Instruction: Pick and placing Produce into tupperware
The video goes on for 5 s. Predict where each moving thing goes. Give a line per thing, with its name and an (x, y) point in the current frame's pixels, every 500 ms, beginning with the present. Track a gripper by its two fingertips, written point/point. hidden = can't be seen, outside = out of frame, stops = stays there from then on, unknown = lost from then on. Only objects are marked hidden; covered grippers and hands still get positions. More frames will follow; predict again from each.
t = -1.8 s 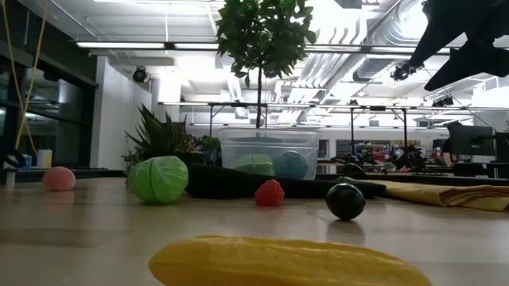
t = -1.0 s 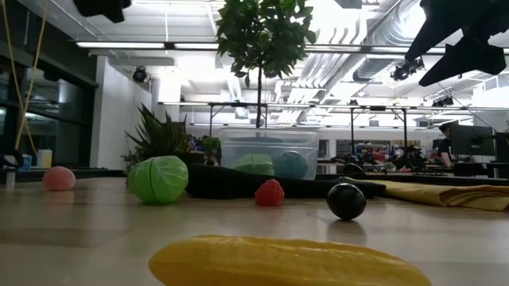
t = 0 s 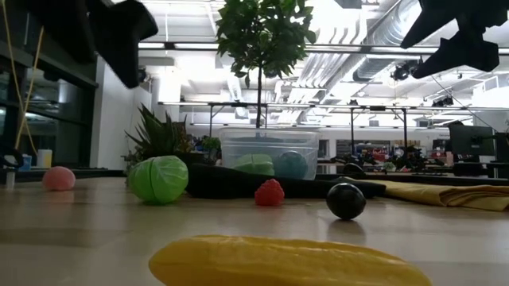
robot's left gripper: (132, 74)/(89, 46) (170, 90)/(151, 68) (171, 116)/(145, 101) (166, 137)/(137, 131) (166, 144)/(137, 141) (168, 152)/(141, 153) (167, 163)/(138, 167) (166, 166)/(137, 171) (166, 166)/(137, 171) (168, 165)/(140, 171) (166, 170)/(136, 178)

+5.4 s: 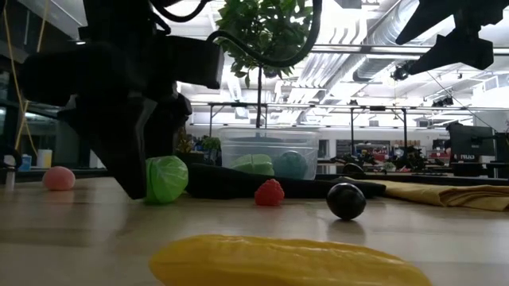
green toy cabbage: (158, 180) (158, 180) (159, 180) (159, 180) (159, 180) (158, 180) (158, 180) (158, 179) (187, 134) (230, 74) (246, 71)
robot's left gripper: (165, 172)/(136, 182) (165, 172)/(139, 181) (162, 173)/(143, 179) (162, 173)/(143, 179) (161, 173)/(141, 179) (161, 173)/(141, 179) (160, 173)/(141, 179) (160, 173)/(141, 179) (185, 132)/(169, 130) (235, 68)/(233, 55) (245, 67)/(250, 61)

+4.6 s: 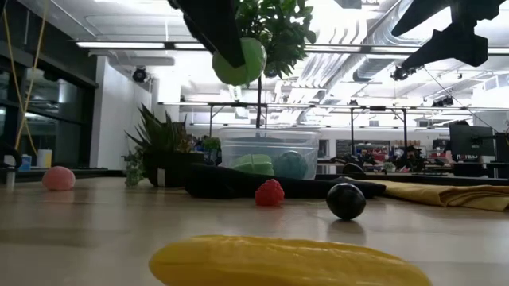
green toy cabbage: (239, 61) (248, 74) (253, 88) (254, 93) (261, 90) (262, 87) (264, 98) (270, 110) (269, 115) (268, 120) (268, 138)
robot's left gripper: (238, 62)/(237, 50) (247, 71)/(252, 66) (248, 87)/(255, 86) (249, 92)/(258, 92) (255, 87)/(266, 89) (255, 86)/(268, 88) (257, 96)/(272, 98) (261, 108)/(277, 112) (261, 115)/(278, 119) stops

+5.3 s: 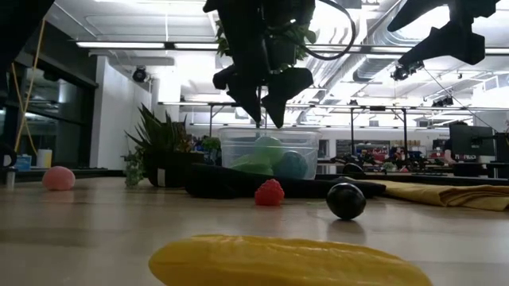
robot's left gripper: (259, 115)/(278, 119) (263, 118)/(278, 122) (264, 99)/(274, 100) (265, 48)/(270, 45) outside outside outside outside outside stops
robot's right gripper: (388, 31)/(398, 62) (388, 31)/(398, 62) (386, 32)/(397, 62) (384, 20)/(393, 53) outside/(380, 17) outside/(361, 0) outside/(323, 1) outside/(325, 11) (315, 7)/(351, 41) (348, 79)/(391, 98) (328, 128)/(377, 148)

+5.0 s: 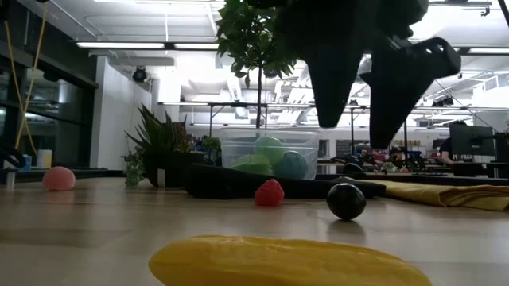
dark round toy fruit: (346, 201) (346, 201) (346, 201) (346, 201) (346, 201) (347, 201) (349, 201) (350, 201) (350, 201) (337, 175) (310, 137)
robot's right gripper: (328, 128)/(377, 148) (304, 154)/(355, 171) (317, 188)/(368, 197) (324, 200)/(375, 207) (329, 200)/(359, 204) (326, 201)/(356, 205) (327, 203)/(356, 207) (333, 204)/(360, 207) (337, 205)/(356, 206) (323, 180)/(341, 184) (295, 132)/(313, 140)

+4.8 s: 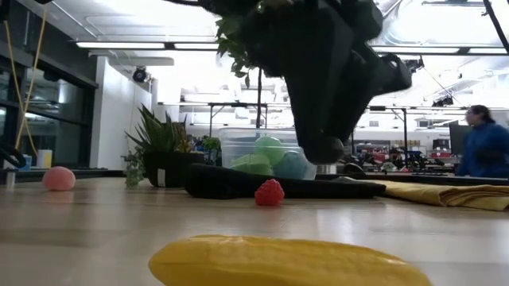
dark round toy fruit: (324, 149) (289, 118) (268, 100) (264, 103) (262, 109) (256, 109) (251, 108) (249, 108) (247, 113) (244, 124) (243, 129)
robot's right gripper: (310, 147)/(328, 155) (273, 115)/(288, 122) (259, 99)/(271, 104) (258, 105)/(268, 108) (258, 113)/(266, 114) (252, 113)/(260, 113) (246, 111)/(254, 111) (246, 112)/(254, 112) (242, 120)/(250, 120) (239, 132)/(247, 131) (237, 134)/(249, 133)

